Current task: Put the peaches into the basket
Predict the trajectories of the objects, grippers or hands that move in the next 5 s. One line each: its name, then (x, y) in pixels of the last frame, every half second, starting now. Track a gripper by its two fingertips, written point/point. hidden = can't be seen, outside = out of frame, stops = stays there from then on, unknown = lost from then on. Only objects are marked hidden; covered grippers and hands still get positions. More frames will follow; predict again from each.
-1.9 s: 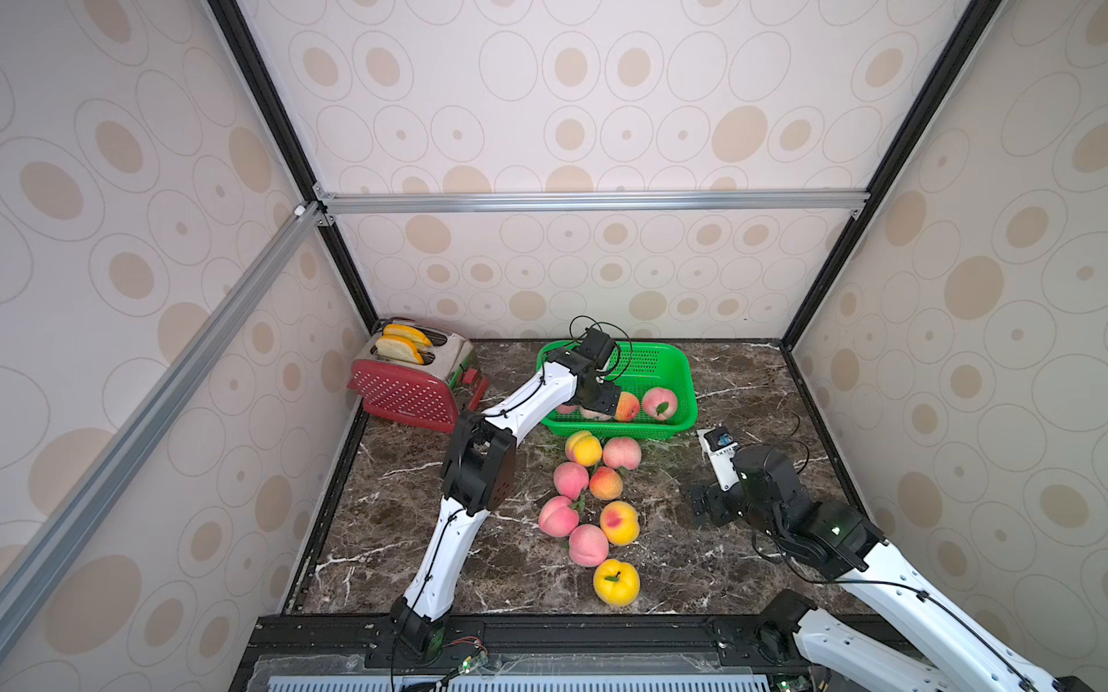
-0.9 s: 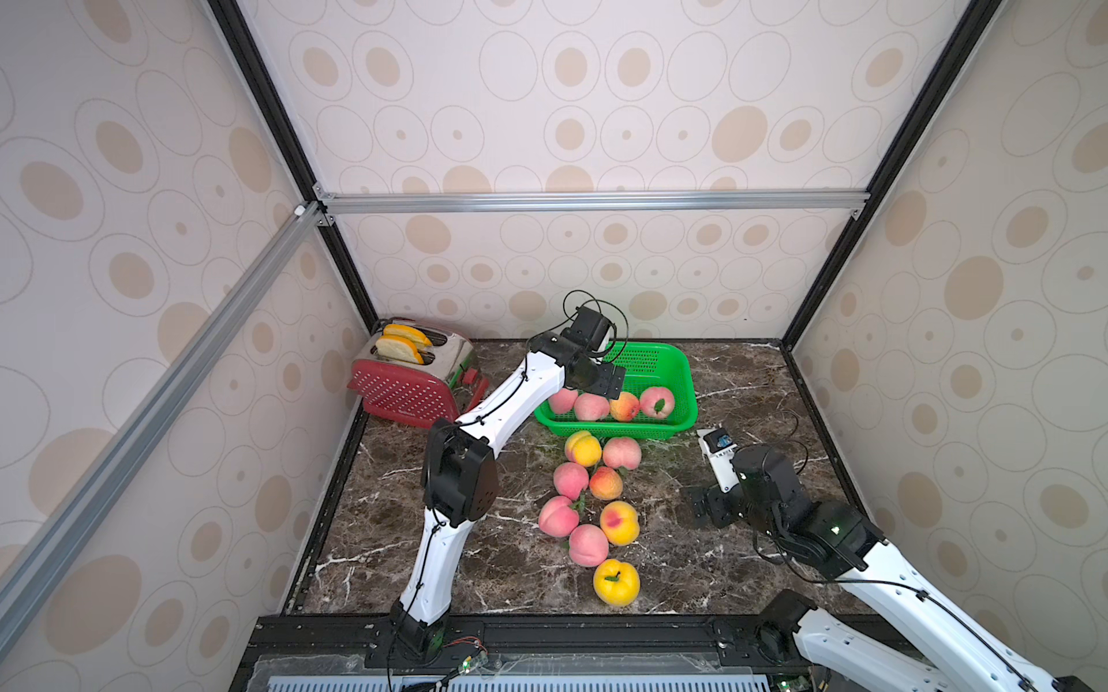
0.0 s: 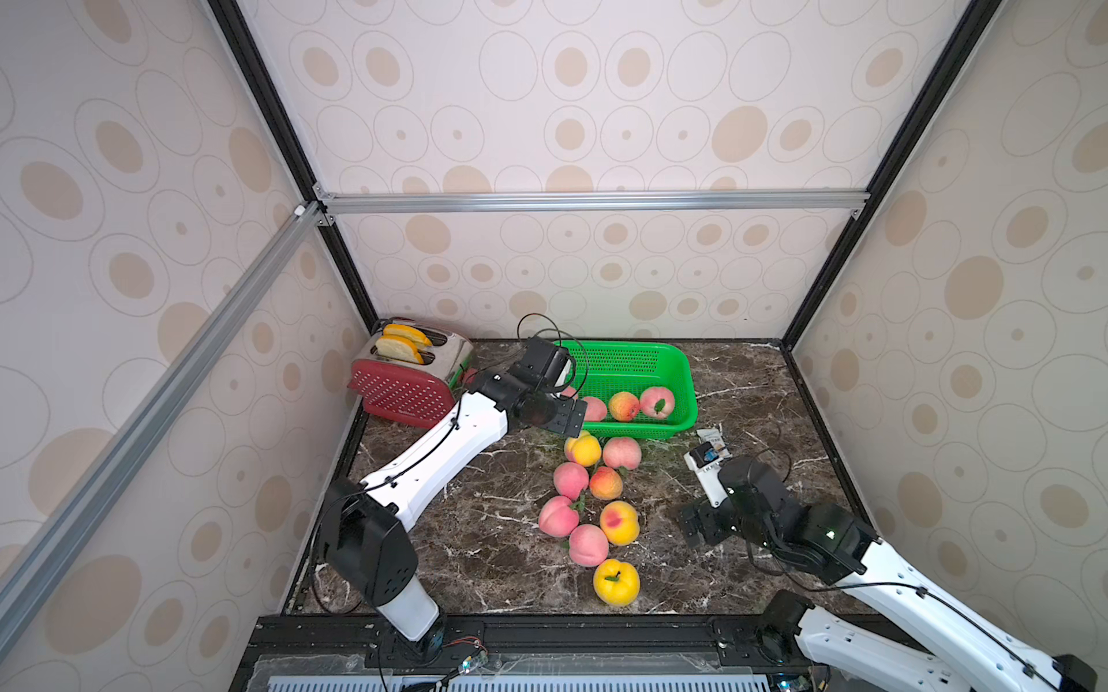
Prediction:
yellow peach: (616, 583) (616, 583) (616, 583) (616, 583) (616, 583) (619, 581) (621, 580) (637, 525) (650, 453) (646, 418) (642, 384)
robot's left gripper: (538, 411)/(580, 420) (508, 459)/(551, 469) (505, 468)/(548, 476) stops
robot's right gripper: (670, 511)/(711, 494) (614, 567)/(652, 538) (601, 580)/(640, 553) (598, 589)/(637, 563) (599, 591)/(638, 566) (600, 589)/(633, 568) (605, 588)/(636, 569) (617, 555)/(648, 536) (637, 454)/(672, 439) (636, 389)/(667, 383) (629, 373)/(656, 370)

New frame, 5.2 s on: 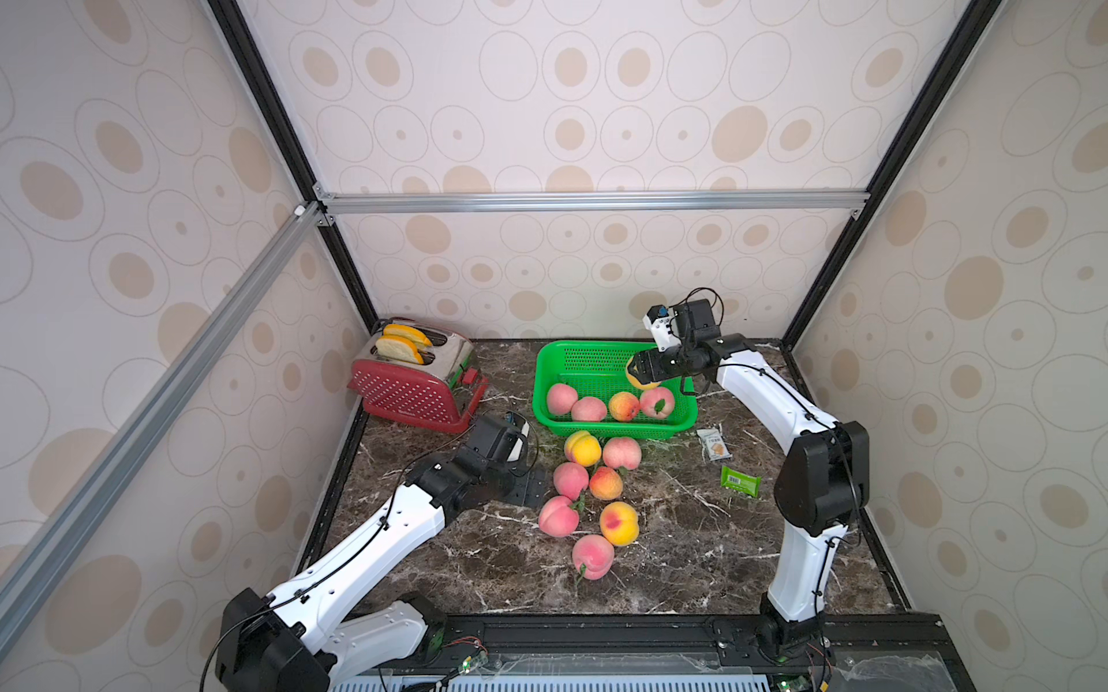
robot's left gripper: (504, 477)/(547, 484) (506, 474)/(550, 481) (506, 474)/(549, 481) (506, 473)/(550, 480) (505, 473)/(549, 480) (505, 474)/(549, 480) (506, 478)/(550, 483) (510, 484)/(553, 489) (515, 487)/(558, 492) (529, 492)/(570, 500) (530, 501)/(571, 509)
robot's right gripper: (629, 369)/(655, 367) (627, 365)/(651, 364) (629, 367)/(653, 366) (628, 370)/(653, 370) (631, 373)/(658, 372) (631, 376)/(659, 375) (632, 378)/(661, 376) (642, 377)/(676, 371) (646, 464)/(681, 453) (638, 507)/(675, 494) (631, 518)/(669, 503)

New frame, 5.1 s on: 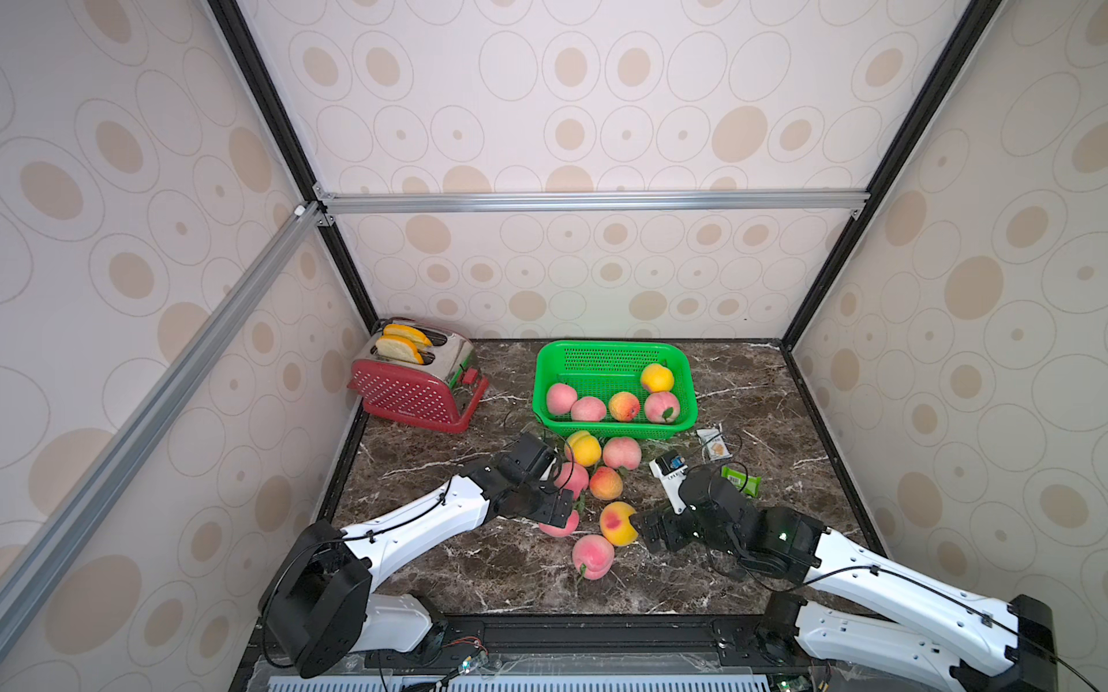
pink peach: (557, 517) (557, 517) (554, 521) (554, 521) (552, 521) (552, 521) (555, 486) (581, 408) (584, 380) (577, 374) (576, 374)
robot's left gripper: (531, 503)/(572, 510) (535, 511)/(576, 520) (538, 513)/(578, 522) (543, 513)/(578, 521) (543, 518)/(577, 525) (545, 518)/(575, 524) (549, 487)/(580, 494) (574, 396)/(605, 403) (585, 364)/(613, 370) (566, 369)/(594, 373) (567, 366)/(595, 372)
robot's right gripper: (632, 519)/(669, 503) (637, 519)/(675, 504) (640, 519)/(679, 504) (648, 515)/(688, 500) stops

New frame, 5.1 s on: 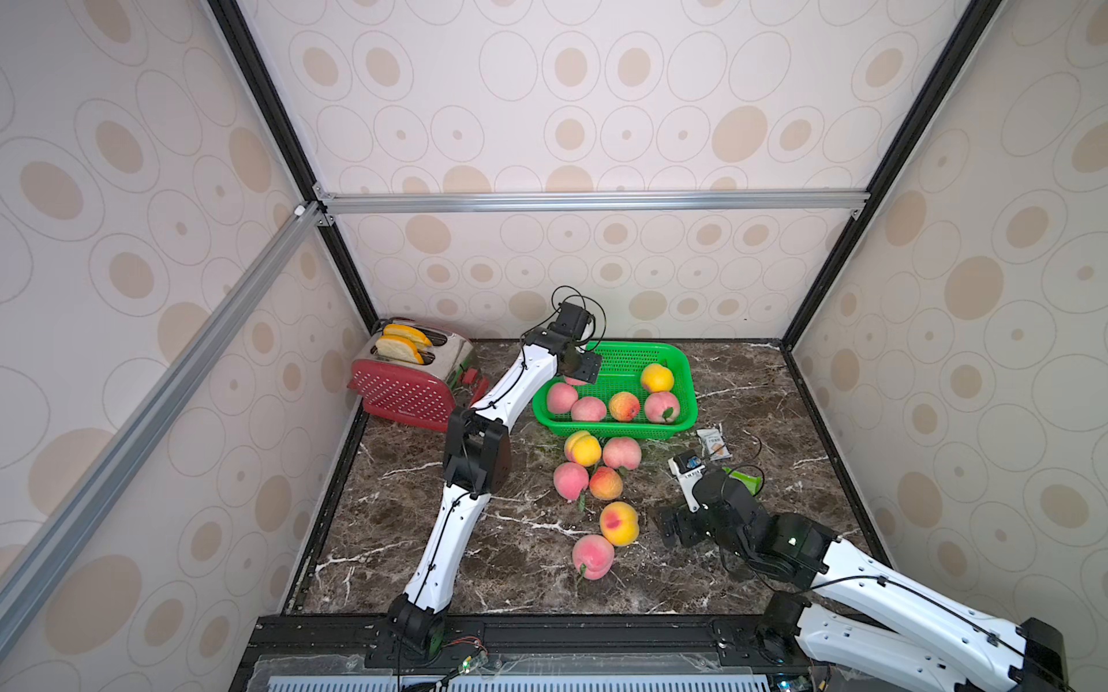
yellow peach with red blush: (620, 522) (620, 522) (620, 522) (620, 522) (620, 522) (620, 522) (620, 522) (620, 522) (621, 521) (621, 521) (630, 497)
robot's left gripper: (566, 366)/(594, 372) (564, 372)/(593, 378) (564, 378)/(593, 383) (559, 368)/(595, 374) (535, 412)/(577, 419) (500, 468)/(544, 475) (494, 485)/(538, 491) stops
robot's right gripper: (651, 510)/(691, 496) (652, 509)/(693, 496) (655, 510)/(695, 497) (652, 516)/(691, 502) (626, 529)/(662, 512) (615, 526)/(651, 511) (601, 518)/(638, 505) (601, 525)/(638, 511) (601, 525)/(633, 513) (602, 523)/(633, 512) (614, 507)/(647, 494)

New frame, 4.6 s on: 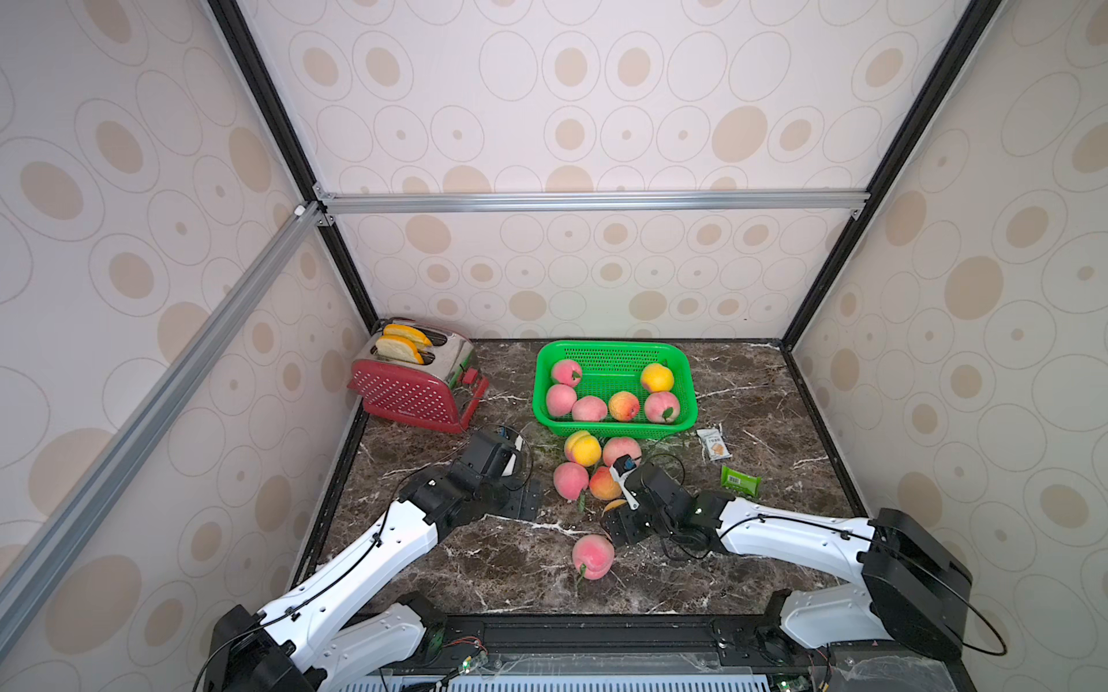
yellow peach with red blush: (621, 521) (632, 493) (642, 420) (644, 387) (641, 371) (636, 371) (632, 374) (631, 374) (622, 375) (604, 374) (616, 377)
robot's right gripper: (603, 523)/(634, 512) (614, 499)/(647, 485) (624, 426)/(658, 416) (629, 370)/(659, 367) (623, 371)/(650, 369) (619, 365)/(645, 362) (616, 369)/(642, 366) (615, 369)/(641, 366) (610, 373)/(638, 368) (610, 376)/(637, 370) (616, 386)/(646, 378)

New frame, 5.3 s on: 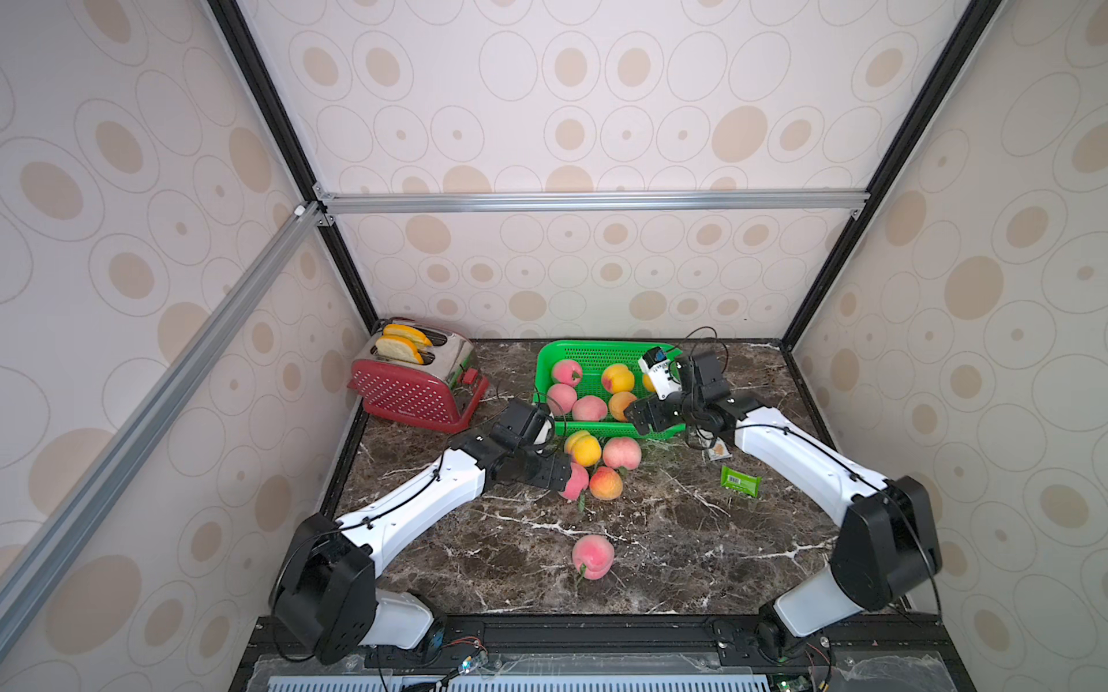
pink peach with leaf: (571, 479) (571, 479) (571, 479) (571, 479) (571, 479) (571, 479) (570, 479) (568, 467) (583, 418) (596, 382) (590, 365)
robot's left gripper: (530, 469)/(571, 474) (544, 467)/(583, 471) (551, 472)/(589, 477) (553, 478)/(591, 482) (557, 478)/(591, 482) (559, 478)/(592, 481) (559, 480)/(589, 483) (552, 469)/(583, 472) (571, 410)/(602, 416) (584, 376)/(614, 381) (583, 359)/(611, 364)
robot's right gripper: (624, 412)/(656, 401) (649, 461)/(683, 446) (660, 484)/(693, 470) (641, 523)/(666, 497) (635, 533)/(658, 502) (642, 522)/(668, 491) (643, 518)/(671, 489) (648, 513)/(678, 483) (646, 489)/(681, 462) (646, 484)/(680, 458) (648, 470)/(685, 447)

